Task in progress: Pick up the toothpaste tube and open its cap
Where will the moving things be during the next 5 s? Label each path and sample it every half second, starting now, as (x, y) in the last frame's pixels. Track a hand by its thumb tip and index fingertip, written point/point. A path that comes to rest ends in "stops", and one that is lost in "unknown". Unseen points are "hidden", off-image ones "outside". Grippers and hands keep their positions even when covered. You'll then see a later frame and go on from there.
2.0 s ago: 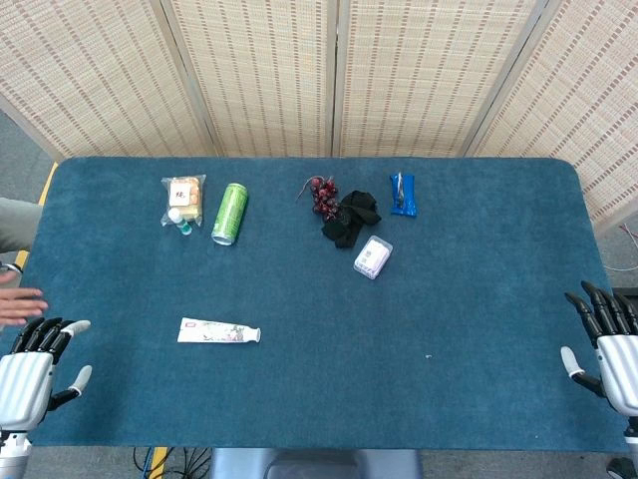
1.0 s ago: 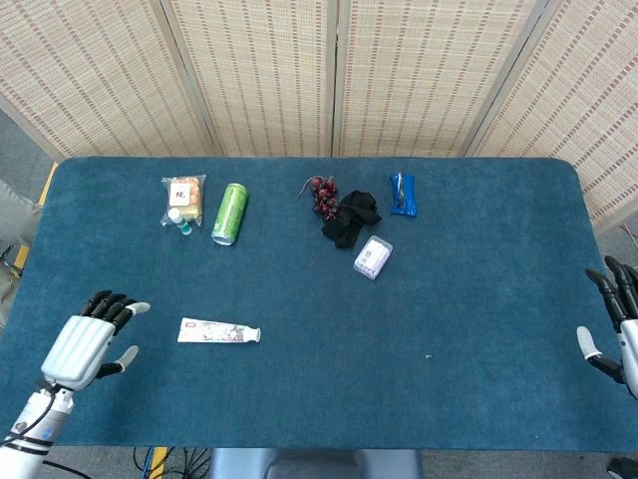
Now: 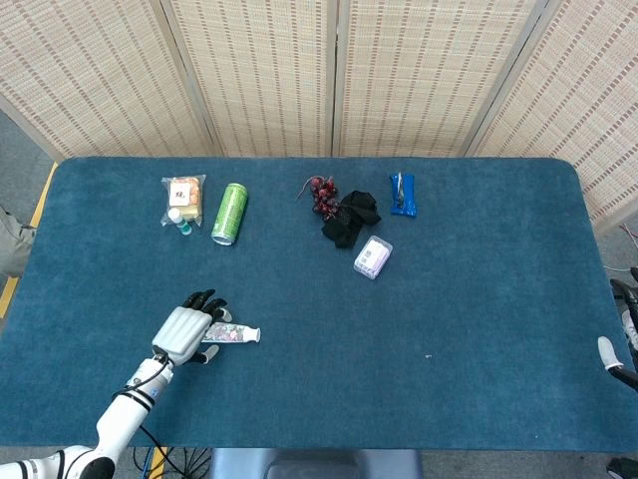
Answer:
white toothpaste tube: (218, 331) (218, 331) (218, 331) (218, 331) (219, 332) (219, 333) (218, 326) (237, 316) (258, 306) (271, 300) (279, 300)
left robot hand: (216, 347)/(229, 319) (230, 347)/(242, 321) (230, 347)/(240, 321) (227, 344)/(236, 321) (227, 343)/(234, 322) (228, 342)/(233, 321) (227, 334)/(231, 315) (243, 324)/(249, 305) (264, 315)/(271, 295) (277, 309)/(284, 289) (285, 309)/(291, 290)
right robot hand: (602, 338)/(610, 279) (611, 342)/(621, 284) (615, 344)/(626, 287) (615, 346)/(626, 287) (615, 347)/(627, 289) (614, 347)/(625, 289) (590, 343)/(595, 285) (506, 334)/(488, 283) (423, 329)/(392, 289) (370, 330)/(337, 295) (348, 332)/(315, 299)

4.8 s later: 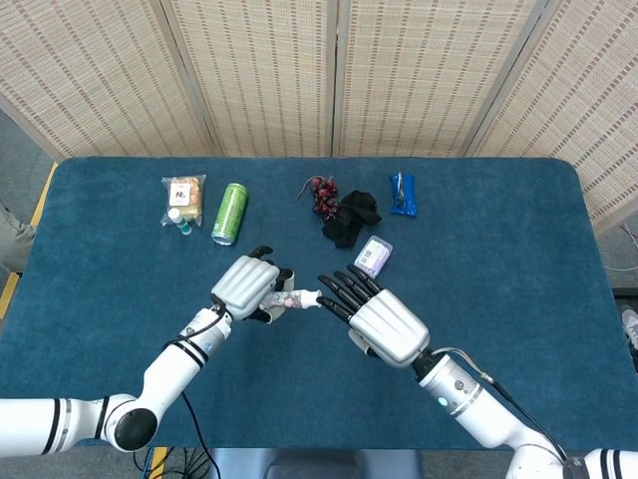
white toothpaste tube: (278, 299) (281, 301) (281, 302) (280, 304) (279, 304) (277, 303) (275, 303) (275, 308) (276, 314) (263, 309) (255, 308)
left robot hand: (283, 308)/(290, 289) (287, 309)/(293, 290) (288, 309)/(294, 290) (287, 309)/(293, 290) (287, 309)/(292, 290) (286, 308)/(291, 290) (285, 308)/(289, 290) (287, 312)/(291, 294) (289, 318)/(294, 300) (276, 312)/(280, 294) (265, 312)/(269, 294)
right robot hand: (351, 332)/(317, 298) (345, 332)/(311, 300) (343, 331)/(310, 299) (347, 327)/(316, 296) (351, 326)/(320, 294) (352, 326)/(321, 295) (354, 324)/(323, 293) (355, 321)/(327, 288) (353, 320)/(328, 289) (387, 308)/(360, 272) (443, 301)/(419, 261)

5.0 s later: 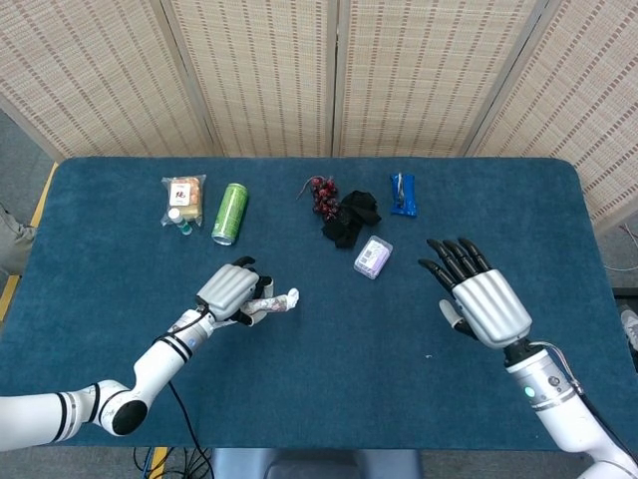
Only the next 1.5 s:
white toothpaste tube: (255, 308) (257, 314) (264, 333) (264, 331)
left robot hand: (265, 312)/(269, 294) (242, 319)/(265, 285) (197, 298)/(209, 268) (113, 326)/(117, 292)
right robot hand: (443, 301)/(419, 261) (471, 299)/(451, 257) (509, 302)/(494, 257) (556, 322)/(552, 270)

